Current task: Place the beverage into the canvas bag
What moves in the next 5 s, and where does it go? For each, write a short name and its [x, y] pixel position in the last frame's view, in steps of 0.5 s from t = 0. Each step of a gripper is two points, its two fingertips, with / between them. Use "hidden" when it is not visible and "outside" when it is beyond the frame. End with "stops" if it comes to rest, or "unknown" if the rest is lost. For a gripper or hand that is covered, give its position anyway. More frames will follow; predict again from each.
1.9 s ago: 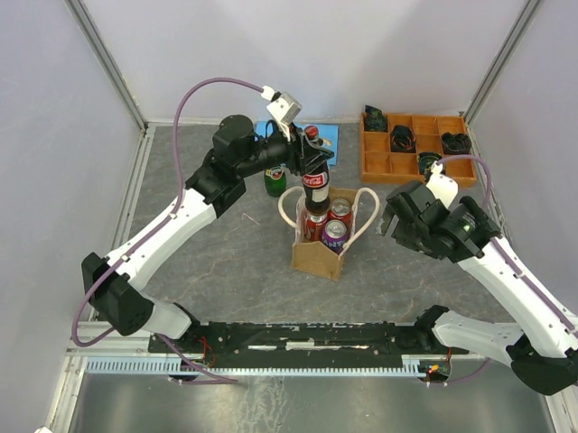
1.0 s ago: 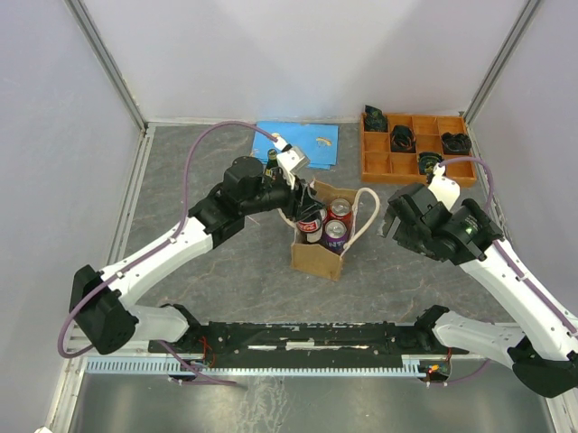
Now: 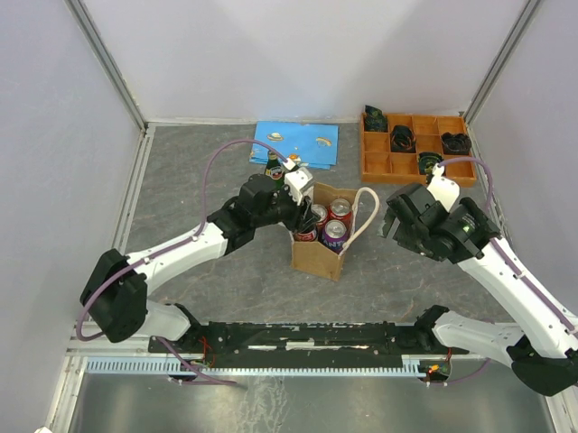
robot's left gripper: [311, 206]/[320, 215] [318, 206]/[326, 216] [318, 199]/[332, 222] [297, 150]/[321, 173] [236, 130]/[266, 136] [202, 139]/[233, 136] [201, 155]/[229, 148] [205, 156]/[232, 148] [208, 154]/[235, 147] [212, 154]/[238, 147] [214, 156]/[240, 150]
robot's right gripper: [386, 230]/[420, 244] [386, 229]/[421, 244] [386, 229]/[421, 244] [388, 229]/[422, 244] [388, 196]/[426, 208] [318, 137]/[351, 135] [286, 157]/[311, 148] [270, 171]/[288, 158] [269, 174]/[281, 160] [267, 171]/[279, 156] [266, 174]/[277, 161]

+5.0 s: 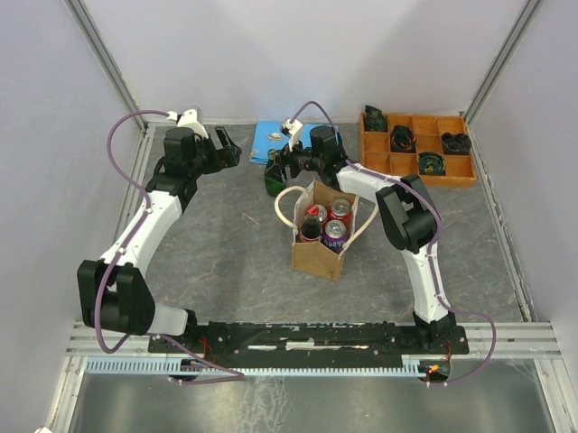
green glass bottle: [275, 176] [275, 176] [275, 175] [276, 175] [277, 175] [279, 174] [283, 176] [289, 180] [293, 185] stops
robot's right gripper: [266, 175]/[277, 161] [264, 168]/[274, 157] [265, 165]/[273, 157] [267, 164]/[275, 156] [269, 161]/[278, 154] [271, 156]/[279, 149] [276, 163]/[284, 157] [282, 164]/[289, 157] [285, 173]/[292, 165] [282, 173]/[292, 164] [277, 169]/[288, 160]

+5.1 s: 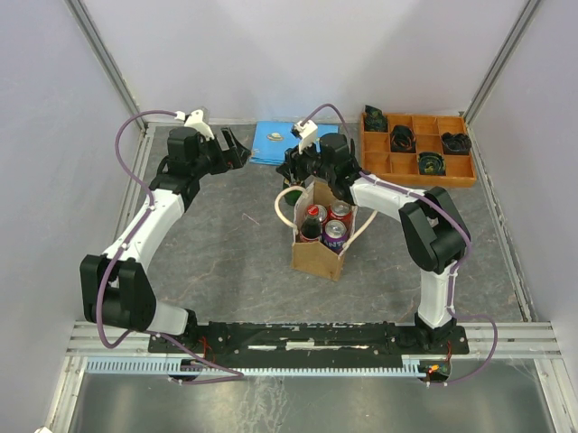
green glass bottle: [294, 187] [293, 186] [293, 187] [291, 189] [295, 188] [300, 183] [304, 170] [319, 160] [338, 165] [340, 196] [335, 220]
robot's left gripper: [225, 157]/[250, 152] [227, 158]/[251, 153] [227, 157]/[252, 152] [228, 158]/[252, 153] [229, 158]/[253, 153] [231, 158]/[255, 153] [231, 158]/[255, 154] [232, 159]/[256, 154] [234, 159]/[258, 155] [239, 160]/[263, 157] [241, 161]/[265, 158]
robot's right gripper: [277, 169]/[288, 160] [277, 165]/[285, 159] [279, 171]/[288, 163] [281, 167]/[287, 162] [286, 168]/[293, 162] [289, 166]/[296, 160] [292, 150]/[300, 144] [306, 132]/[314, 125] [328, 137]/[337, 129] [324, 170]/[333, 163] [320, 194]/[328, 186]

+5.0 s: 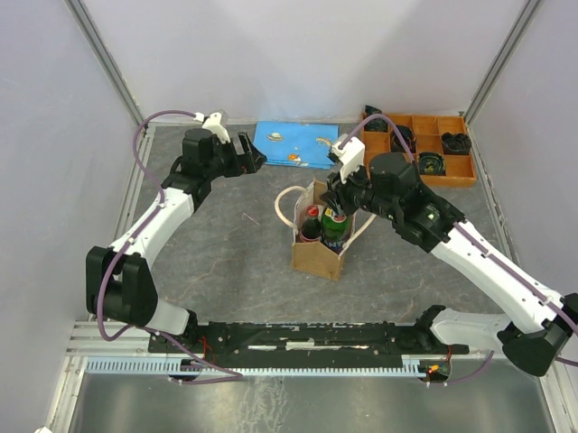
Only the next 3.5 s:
green glass bottle: [335, 221] [335, 232] [333, 238] [332, 241] [331, 245] hidden hidden [331, 248]
robot's right gripper: [320, 194]/[328, 186] [320, 208]/[328, 201] [320, 215]/[327, 207] [319, 222]/[326, 215] [315, 229]/[322, 222] [317, 243]/[324, 236] [317, 245]/[325, 236] [312, 228]/[326, 213]

